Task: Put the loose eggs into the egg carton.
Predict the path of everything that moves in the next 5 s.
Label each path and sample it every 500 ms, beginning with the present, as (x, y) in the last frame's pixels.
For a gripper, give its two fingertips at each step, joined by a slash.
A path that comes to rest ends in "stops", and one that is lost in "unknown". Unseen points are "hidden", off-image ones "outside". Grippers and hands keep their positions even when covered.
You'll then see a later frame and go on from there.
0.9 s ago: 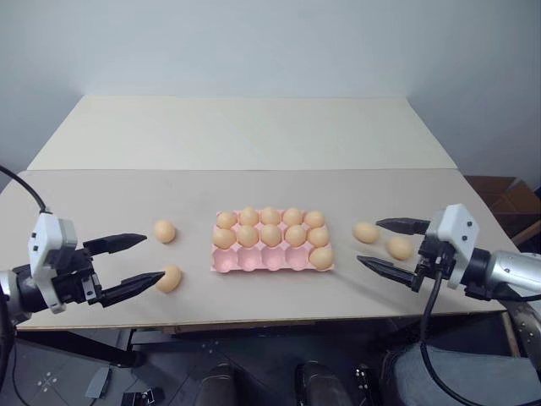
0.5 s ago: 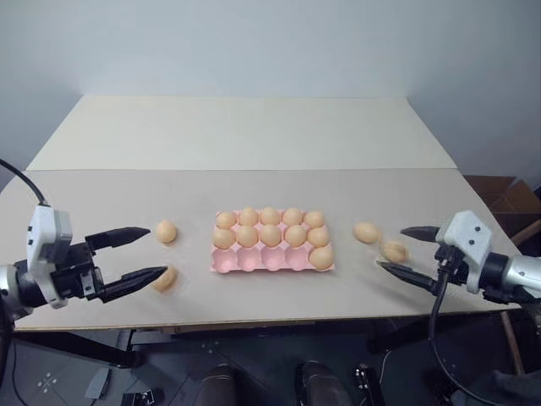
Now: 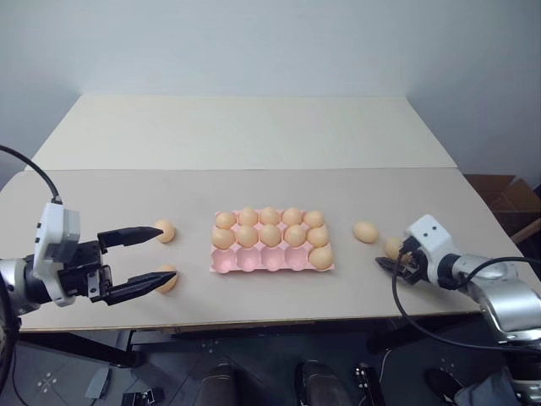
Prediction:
brown egg: (397, 249) (331, 243) (299, 250) (295, 255) (295, 255) (295, 255) hidden (295, 255) stops
brown egg: (364, 232) hidden hidden (364, 232) (364, 232) (363, 223) (290, 240) (270, 255) stops
brown egg: (162, 278) (162, 278) (162, 278) (162, 278) (162, 278) (162, 278) (162, 278) (162, 278) (161, 277) (158, 276) (168, 265)
left gripper: (163, 231)/(177, 272) (166, 231)/(178, 273) (165, 232)/(178, 274) (140, 238)/(154, 276) (133, 236)/(147, 272) (135, 237)/(150, 274) (135, 240)/(150, 278) (132, 242)/(148, 279) (131, 248)/(147, 279) (143, 259)/(158, 280) (163, 259)/(178, 271)
right gripper: (396, 241)/(375, 259) (333, 233)/(316, 253) (319, 217)/(299, 244) (384, 225)/(363, 255) (392, 225)/(370, 250) (370, 214)/(352, 228) (289, 227)/(275, 245) (283, 212)/(264, 242) (322, 208)/(301, 243) (348, 212)/(328, 246) (369, 214)/(349, 248)

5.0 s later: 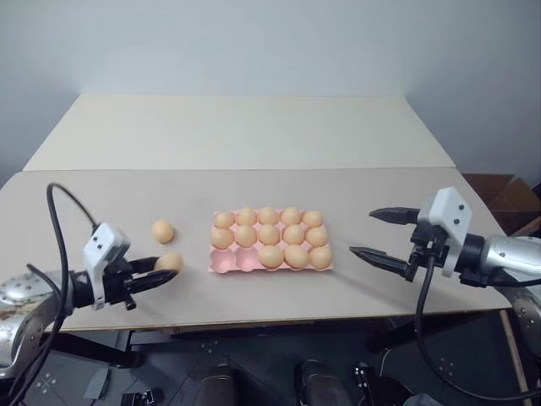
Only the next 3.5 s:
brown egg: (168, 265) (233, 254) (246, 253) stops
brown egg: (162, 232) (162, 232) (162, 232) (162, 232) (164, 232) (171, 234) (192, 239) (222, 256)
left gripper: (163, 259)/(178, 271) (229, 246)/(242, 262) (198, 239)/(217, 253) (144, 232)/(171, 245) (135, 228)/(160, 234) (174, 227)/(189, 229) (195, 226)/(211, 243) (230, 235)/(242, 264)
right gripper: (369, 214)/(349, 248) (362, 212)/(342, 246) (358, 209)/(339, 244) (355, 207)/(336, 242) (352, 206)/(333, 241) stops

